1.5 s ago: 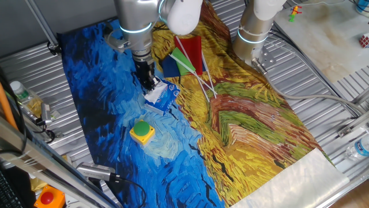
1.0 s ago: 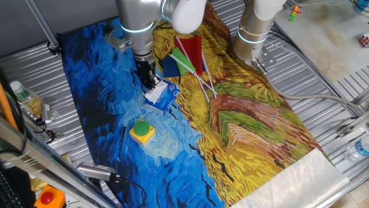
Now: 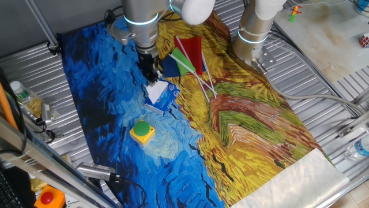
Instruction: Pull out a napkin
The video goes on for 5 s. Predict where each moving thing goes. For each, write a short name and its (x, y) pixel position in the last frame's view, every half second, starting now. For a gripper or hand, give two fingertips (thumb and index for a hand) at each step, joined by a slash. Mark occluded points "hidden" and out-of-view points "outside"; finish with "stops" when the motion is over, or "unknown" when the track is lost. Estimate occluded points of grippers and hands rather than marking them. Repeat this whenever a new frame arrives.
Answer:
white paper napkin: (156, 91) (155, 91) (153, 91) (151, 91) (149, 89) (145, 90) (141, 92) (138, 97) (137, 108) (137, 116) (138, 122)
small green, yellow and red toy: (295, 13) (295, 13) (295, 13) (295, 13) (295, 13) (295, 13) (295, 13) (295, 13) (332, 17) (357, 22) (360, 28)
small puzzle cube: (366, 40) (366, 40) (366, 40) (366, 40) (366, 40) (366, 40) (366, 40) (366, 40) (366, 40) (366, 40) (356, 36)
human hand: outside outside outside outside outside outside outside (292, 7)/(301, 13) (328, 14)/(336, 18) (351, 23)/(359, 26) (355, 30)/(363, 33)
gripper: (152, 87)/(152, 87) (151, 86)/(151, 86) (147, 86)/(147, 86) (144, 86)/(144, 86) (142, 82)/(142, 82) (139, 81)/(139, 81) (135, 84)/(135, 84) (131, 91)/(131, 91) (130, 103)/(130, 103) (130, 113)/(130, 113) (132, 123)/(132, 123)

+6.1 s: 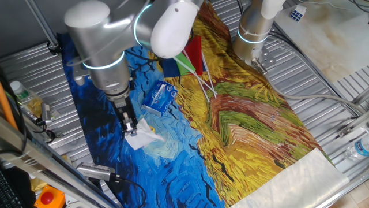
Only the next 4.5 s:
white paper napkin: (142, 136) (142, 136) (135, 155) (134, 162) stops
gripper: (134, 134)/(134, 134) (134, 132)/(134, 132) (135, 134)/(134, 130) (137, 138)/(131, 125) (137, 138)/(131, 122) (135, 133)/(133, 126) (135, 124)/(135, 124) (134, 118)/(134, 118) (135, 109)/(135, 109) (135, 103)/(135, 103)

